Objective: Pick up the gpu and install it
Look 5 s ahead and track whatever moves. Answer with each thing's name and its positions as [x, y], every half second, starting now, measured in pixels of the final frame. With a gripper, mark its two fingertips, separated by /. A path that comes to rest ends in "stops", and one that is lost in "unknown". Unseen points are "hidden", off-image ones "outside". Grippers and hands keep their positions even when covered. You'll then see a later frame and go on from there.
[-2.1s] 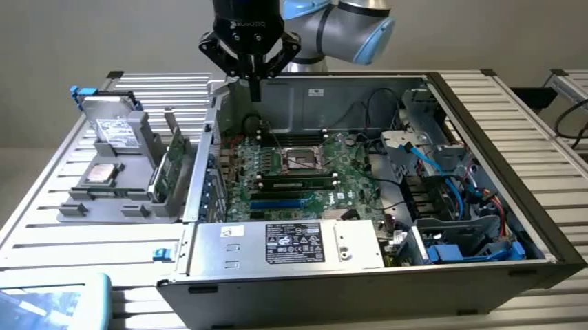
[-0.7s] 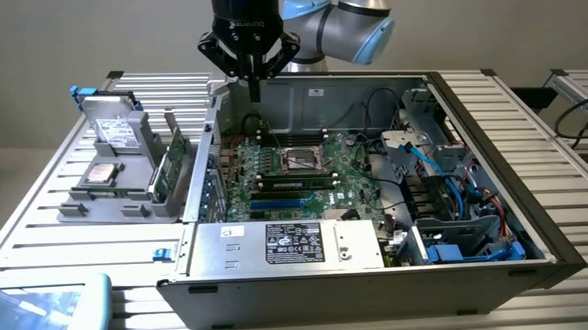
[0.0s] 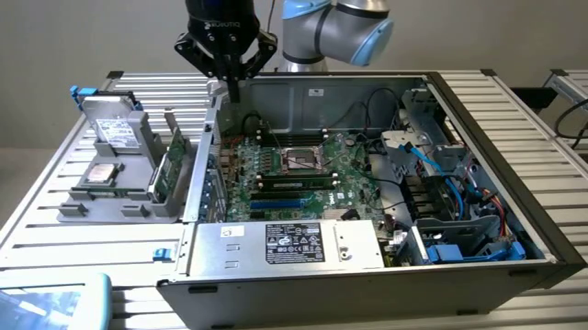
gripper: [236, 98]/[236, 98] [221, 99]/[220, 99] [205, 99]/[205, 99] [189, 100]/[189, 100] [173, 100]/[173, 100] [158, 101]/[157, 101] [148, 103]/[147, 103] [138, 106]/[137, 106] stops

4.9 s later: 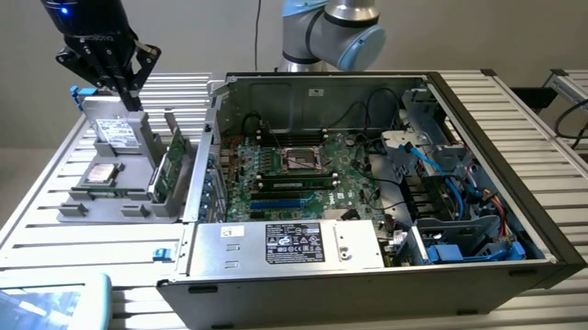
gripper: [135, 107]/[134, 107] [134, 107]/[134, 107] [139, 108]/[129, 108] [145, 108]/[123, 107] [145, 108]/[123, 108] [145, 108]/[123, 108] [145, 108]/[123, 108] [143, 109]/[121, 109] [143, 112]/[122, 111] [145, 116]/[124, 116] [148, 120]/[126, 120]

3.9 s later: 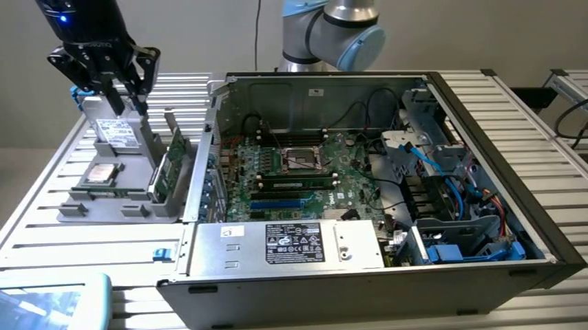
gripper: [143, 111]/[121, 110] [145, 115]/[123, 115] [147, 119]/[125, 119] [151, 124]/[125, 123] [153, 126]/[128, 126] [155, 131]/[130, 130] [156, 136]/[131, 136] [157, 140]/[133, 140] [159, 143]/[135, 142] [161, 145]/[137, 144] [162, 149]/[139, 148]

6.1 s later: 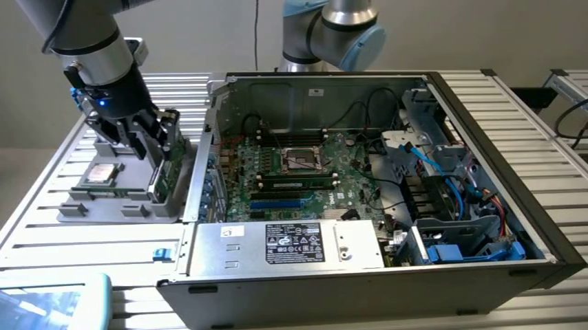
gripper: [166, 156]/[143, 155] [168, 158]/[146, 158] [170, 162]/[148, 161] [171, 164]/[149, 163] [172, 165]/[150, 164] [173, 166]/[151, 165] stops

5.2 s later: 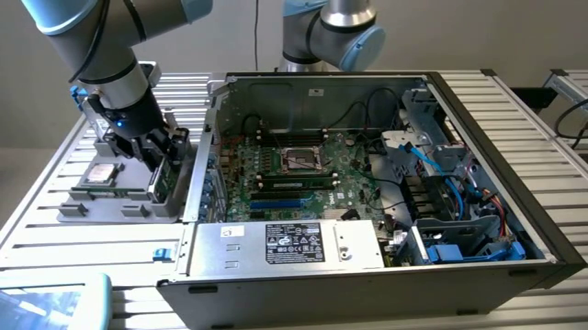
green graphics card: [170, 166] [170, 166] [169, 166] [168, 167] [168, 167] [166, 163] [162, 158] [158, 150] [154, 141] [150, 132] [146, 122]
gripper: [176, 168]/[155, 167] [176, 168]/[155, 167] [173, 169]/[159, 168] [170, 169]/[161, 168] [170, 169]/[161, 168] [168, 164]/[159, 163] [166, 159]/[157, 159] [163, 150]/[153, 150] [159, 141]/[149, 141] [155, 132]/[145, 131] [150, 122]/[140, 122]

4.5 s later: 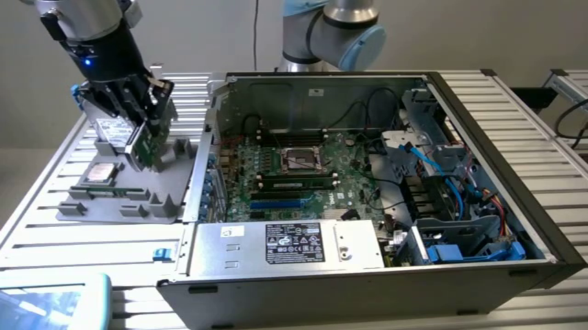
green graphics card: [150, 132] [146, 122] [142, 111] [138, 99] [142, 87] [150, 75] [160, 63] [172, 61] [185, 61] [201, 61] [218, 61]
gripper: [155, 132]/[145, 131] [150, 122]/[140, 122] [145, 112]/[134, 112] [143, 101]/[132, 100] [146, 88]/[134, 88] [156, 74]/[143, 74] [167, 61]/[154, 60] [179, 57]/[166, 56] [193, 56]/[179, 56] [210, 56]/[197, 55] [227, 56]/[214, 55]

